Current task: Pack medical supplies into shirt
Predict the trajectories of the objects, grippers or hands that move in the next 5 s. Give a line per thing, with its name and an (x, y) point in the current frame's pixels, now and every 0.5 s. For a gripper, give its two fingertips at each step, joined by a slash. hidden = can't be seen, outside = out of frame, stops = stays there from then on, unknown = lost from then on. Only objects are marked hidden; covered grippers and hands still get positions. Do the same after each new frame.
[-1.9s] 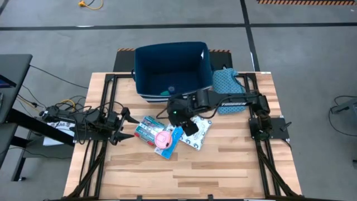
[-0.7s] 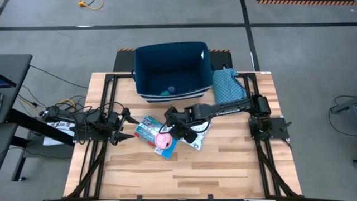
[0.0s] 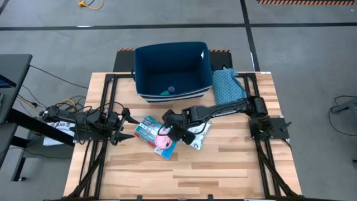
clear container with pink lid: (163, 139) (163, 139) (163, 139) (163, 139) (164, 139) (168, 136) (166, 131) (165, 116) (173, 94) (175, 88) (177, 82)
robot's right gripper: (177, 136)/(169, 128) (174, 136)/(166, 128) (173, 135)/(167, 130) (171, 133)/(169, 132) (170, 131)/(170, 131) (171, 121)/(171, 121) (164, 119)/(164, 119) (159, 109)/(159, 109) (172, 42)/(172, 42) (162, 47)/(162, 47) (162, 64)/(163, 59)

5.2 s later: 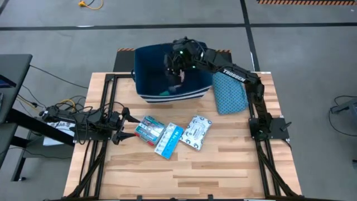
clear container with pink lid: (177, 80) (179, 82) (181, 85) stops
robot's left gripper: (140, 122)/(137, 135) (140, 122)/(136, 134) (140, 123)/(136, 133) (137, 118)/(135, 130) (141, 119)/(139, 132) (143, 120)/(143, 133) stops
robot's right gripper: (164, 67)/(165, 61) (183, 74)/(184, 67) (194, 88)/(195, 83) (197, 106)/(198, 101) (196, 125)/(196, 120) (207, 127)/(206, 122) (203, 123)/(205, 120) (203, 123)/(207, 117) (204, 128)/(207, 121) (204, 128)/(208, 121) (204, 129)/(206, 124)

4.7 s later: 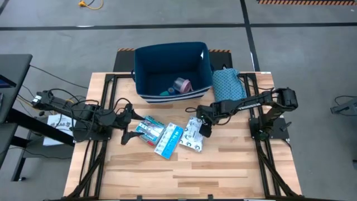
white patterned wipes pack: (194, 134) (195, 135) (196, 136) (193, 136) (181, 119) (164, 71) (159, 68) (159, 79) (158, 82) stops
robot's left gripper: (145, 120)/(145, 133) (145, 120)/(145, 133) (145, 120)/(145, 133) (145, 120)/(144, 133) (145, 120)/(144, 133) (145, 119)/(145, 132) (144, 112)/(146, 125) (144, 111)/(146, 124) (143, 114)/(145, 127) (144, 117)/(144, 130) (144, 126)/(140, 139)
robot's right gripper: (204, 130)/(207, 123) (205, 128)/(205, 126) (203, 127)/(204, 126) (199, 125)/(199, 125) (188, 108)/(188, 107) (174, 54)/(174, 54) (169, 61)/(169, 61) (162, 72)/(163, 67) (166, 63)/(169, 53) (183, 66)/(186, 56) (183, 110)/(188, 103)

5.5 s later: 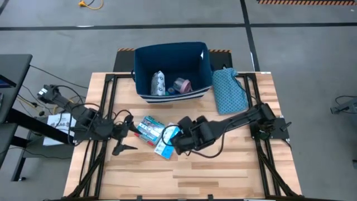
robot's left gripper: (142, 134)/(138, 148) (141, 135)/(137, 149) (141, 135)/(138, 149) (143, 138)/(139, 152) (145, 133)/(142, 147) (143, 126)/(141, 139) (150, 129)/(148, 142) (152, 131)/(149, 144) (148, 124)/(149, 137) (146, 135)/(144, 147) (145, 144)/(145, 145)
robot's right gripper: (180, 131)/(186, 126) (175, 141)/(181, 139) (178, 147)/(182, 148) (177, 149)/(181, 149) (174, 146)/(181, 145) (173, 145)/(182, 144) (173, 144)/(181, 143) (173, 145)/(181, 144) stops

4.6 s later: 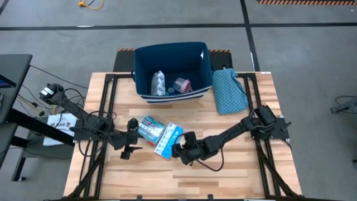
robot's left gripper: (145, 139)/(143, 148) (147, 145)/(147, 145) (151, 153)/(151, 153) (148, 159)/(148, 159) (153, 155)/(153, 155) (154, 160)/(154, 160) (158, 159)/(158, 159) stops
robot's right gripper: (173, 147)/(182, 146) (175, 146)/(183, 145) (175, 146)/(183, 144) (176, 147)/(184, 143) (184, 131)/(189, 123) (183, 129)/(186, 121) (182, 128)/(185, 122) (181, 128)/(185, 122) (177, 134)/(180, 128) (176, 142)/(178, 136) (176, 146)/(177, 140)

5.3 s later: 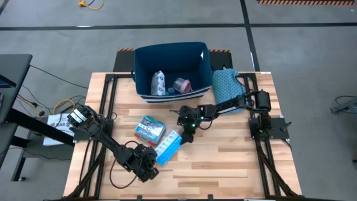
long blue and white box: (168, 148) (170, 148) (170, 149) (171, 149) (170, 152) (168, 147) (167, 137) (163, 106) (169, 117) (186, 133) (189, 132)
robot's left gripper: (158, 157)/(158, 157) (158, 157)/(158, 157) (159, 157)/(159, 157) (159, 159)/(159, 159) (157, 164)/(157, 164) (155, 167)/(155, 167) (156, 167)/(156, 167) (157, 164)/(157, 164) (160, 156)/(160, 156) (159, 122)/(159, 122) (168, 131)/(168, 131)
robot's right gripper: (180, 147)/(181, 142) (179, 150)/(181, 144) (178, 153)/(178, 147) (178, 153)/(178, 150) (180, 155)/(179, 153) (179, 153)/(178, 150) (177, 138)/(175, 136) (175, 107)/(172, 105) (175, 82)/(174, 81) (193, 74)/(193, 73) (199, 113)/(200, 107)

